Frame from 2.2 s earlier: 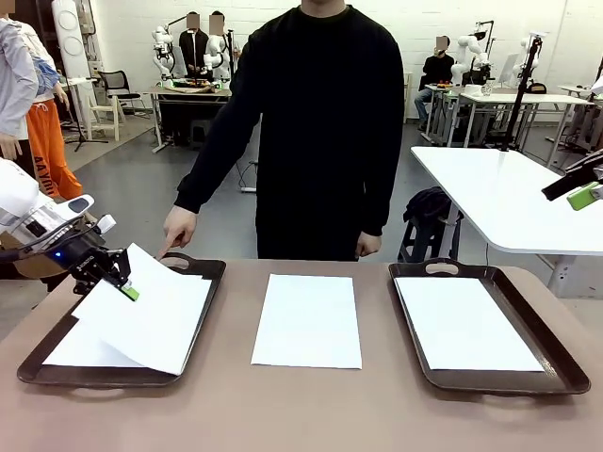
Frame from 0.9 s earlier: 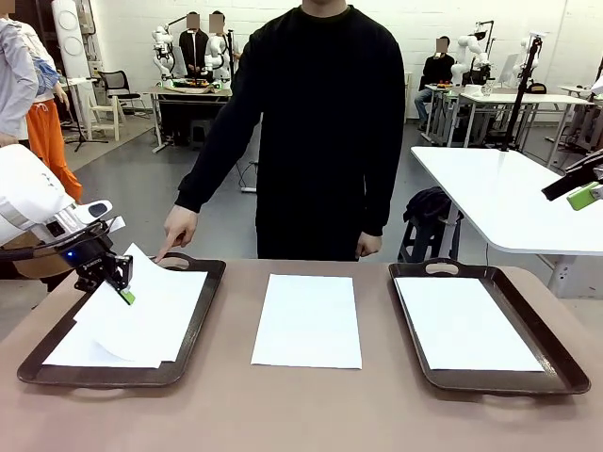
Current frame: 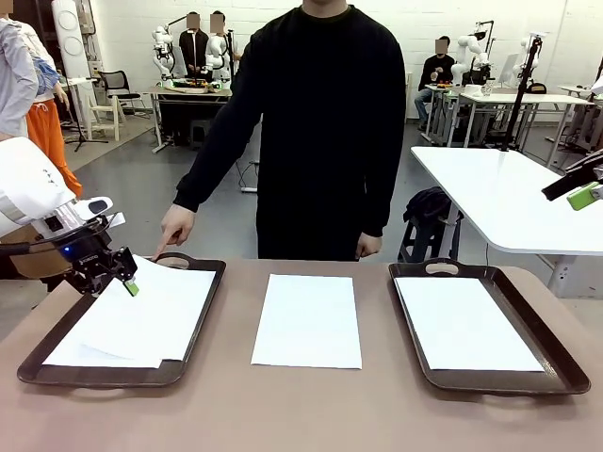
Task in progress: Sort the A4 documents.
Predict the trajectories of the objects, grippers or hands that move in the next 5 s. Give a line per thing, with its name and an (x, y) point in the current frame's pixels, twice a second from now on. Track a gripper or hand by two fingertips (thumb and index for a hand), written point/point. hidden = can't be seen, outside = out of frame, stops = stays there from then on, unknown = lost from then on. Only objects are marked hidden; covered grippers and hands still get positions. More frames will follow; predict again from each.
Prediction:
hand on the left: (177, 245)/(153, 261) (212, 247)/(196, 257) (247, 250)/(239, 252) (260, 252)/(254, 253) stops
robot's left gripper: (136, 291)/(105, 301) (132, 289)/(96, 299) (133, 285)/(96, 297) (133, 286)/(96, 297) (133, 286)/(96, 297) (133, 286)/(96, 297) (133, 286)/(96, 297) (129, 230)/(98, 245) (103, 174)/(88, 191) (93, 171)/(89, 169) (105, 211)/(101, 196)

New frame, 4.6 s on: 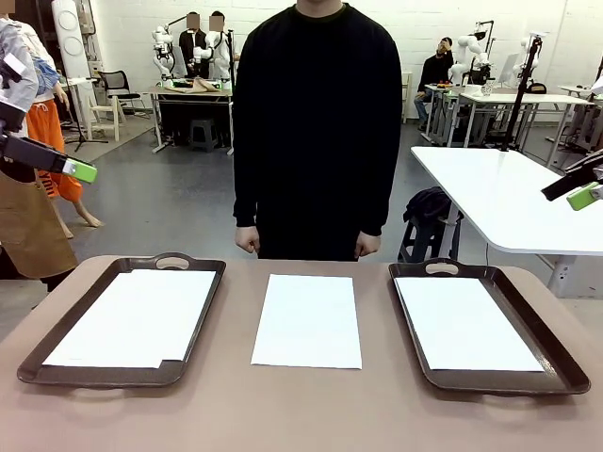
white A4 sheet: (308, 322) (308, 322) (308, 322) (308, 322) (308, 322) (310, 320) (303, 286) (293, 253) (276, 237) (281, 230) (287, 227)
hand on the left: (257, 251)/(251, 252) (257, 251)/(251, 252) (257, 252)/(251, 253) (259, 250)/(250, 252) (264, 252)/(255, 265) (281, 271)/(268, 279) (266, 255)/(258, 259) (249, 235)/(244, 238) (245, 225)/(236, 229) (256, 218)/(249, 223) (266, 218)/(258, 221)
hand on the right: (356, 255)/(362, 255) (356, 256)/(361, 256) (355, 257)/(361, 257) (354, 254)/(360, 255) (346, 251)/(353, 260) (333, 258)/(347, 275) (327, 246)/(338, 258) (321, 231)/(329, 237) (314, 222)/(323, 227) (325, 218)/(333, 224) (334, 218)/(342, 224)
robot's left gripper: (94, 176)/(91, 171) (106, 213)/(102, 197) (111, 207)/(104, 194) stops

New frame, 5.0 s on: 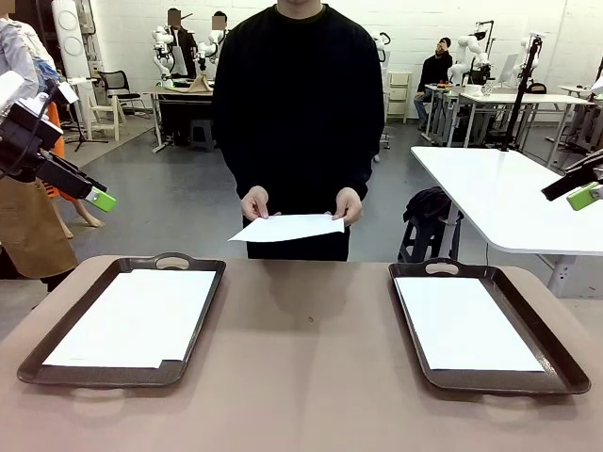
white A4 sheet: (287, 227) (291, 225) (295, 223) (296, 223) (301, 217) (308, 216) stops
hand on the left: (266, 218)/(258, 221) (214, 237)/(216, 238) (162, 256)/(174, 254) (149, 253)/(137, 267) (156, 246)/(133, 266) (166, 242)/(144, 259) (168, 241)/(148, 257) (170, 242)/(150, 259) stops
hand on the right: (334, 218)/(342, 224) (335, 218)/(344, 223) (336, 218)/(346, 221) (336, 217)/(346, 221) (343, 214)/(353, 218) (348, 211)/(359, 215) stops
robot's left gripper: (111, 207)/(105, 195) (111, 207)/(105, 195) (111, 207)/(105, 195) (111, 207)/(105, 195) (111, 207)/(105, 195) (121, 222)/(117, 214) (172, 222)/(161, 232) (226, 225)/(208, 248) (248, 200)/(237, 233) (267, 202)/(259, 237) (285, 205)/(277, 241)

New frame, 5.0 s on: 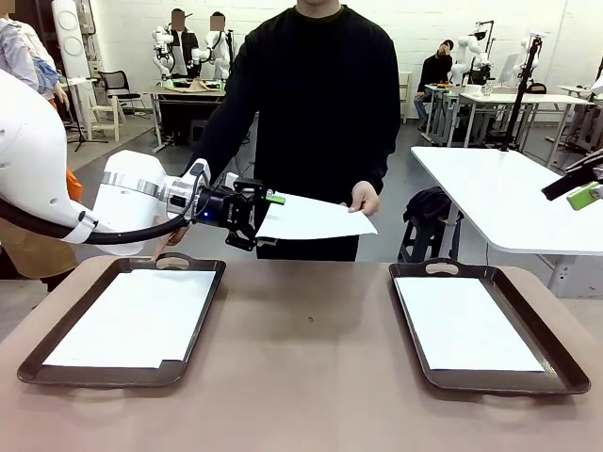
white A4 sheet: (311, 218) (311, 219) (312, 220) (312, 220) (313, 223) (314, 229) (304, 236) (300, 239) (299, 239) (283, 234) (235, 236)
hand on the right: (351, 211)/(361, 216) (351, 211)/(361, 216) (351, 212)/(361, 216) (351, 212)/(361, 217) (350, 211)/(360, 216) (352, 212)/(360, 217) (349, 224)/(357, 229) (356, 240)/(361, 241) (358, 250)/(363, 250) stops
robot's left gripper: (285, 205)/(277, 241) (291, 205)/(283, 241) (295, 208)/(289, 231) (295, 217)/(293, 223) (294, 219)/(294, 220) (294, 219)/(294, 219) (294, 219)/(294, 220) (294, 219)/(294, 220) (294, 219)/(294, 220) (283, 216)/(283, 217) (218, 203)/(218, 204)

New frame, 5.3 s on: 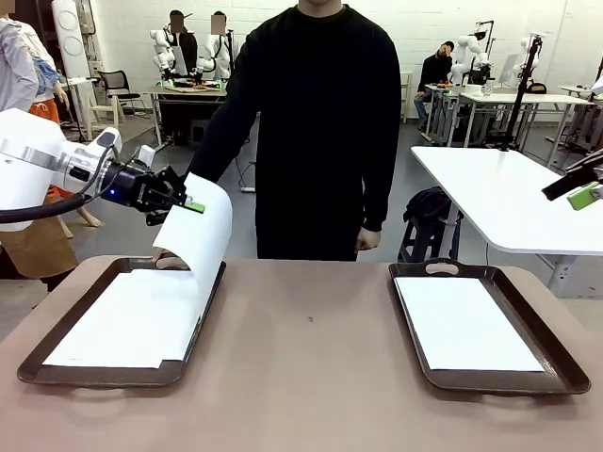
white A4 sheet: (203, 238) (200, 257) (174, 293) (163, 297) (155, 305) (149, 304) (147, 306) (146, 310) (150, 313) stops
hand on the left: (174, 244)/(153, 262) (175, 240)/(154, 259) (176, 238)/(154, 256) (174, 240)/(154, 255) (173, 240)/(154, 255) (174, 240)/(154, 255) (174, 240)/(154, 255) (174, 240)/(153, 255) (171, 237)/(148, 252) (171, 235)/(147, 251) (191, 236)/(173, 248)
robot's left gripper: (204, 212)/(204, 213) (191, 235)/(191, 235) (161, 269)/(160, 270) (142, 276)/(142, 277) (136, 291)/(136, 291) (128, 281)/(127, 281) (133, 291)/(133, 291) (135, 288)/(123, 294) (131, 284)/(105, 295) (125, 281)/(94, 290) (127, 281)/(95, 289)

